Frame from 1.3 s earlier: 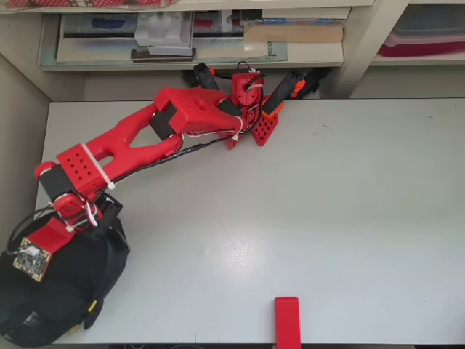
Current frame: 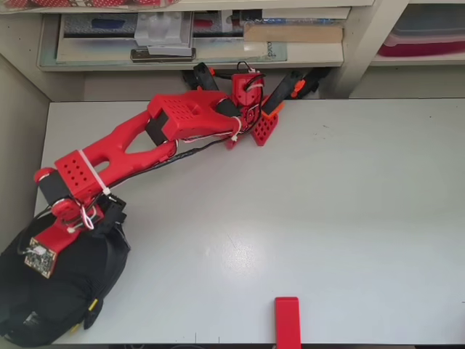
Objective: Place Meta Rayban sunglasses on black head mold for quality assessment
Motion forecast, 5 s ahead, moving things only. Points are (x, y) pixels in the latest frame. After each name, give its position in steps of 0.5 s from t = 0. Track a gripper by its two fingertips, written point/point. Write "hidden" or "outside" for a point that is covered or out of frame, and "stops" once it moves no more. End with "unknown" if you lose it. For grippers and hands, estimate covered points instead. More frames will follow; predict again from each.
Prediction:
black robot gripper: (115, 217)/(100, 226) (117, 216)/(103, 222) (119, 214)/(105, 218) (121, 213)/(108, 214) (169, 211)/(166, 211) (215, 208)/(219, 208) (242, 207)/(241, 206) (242, 210)/(241, 208) (241, 213)/(241, 211) (241, 213)/(241, 211) (242, 201)/(242, 199)

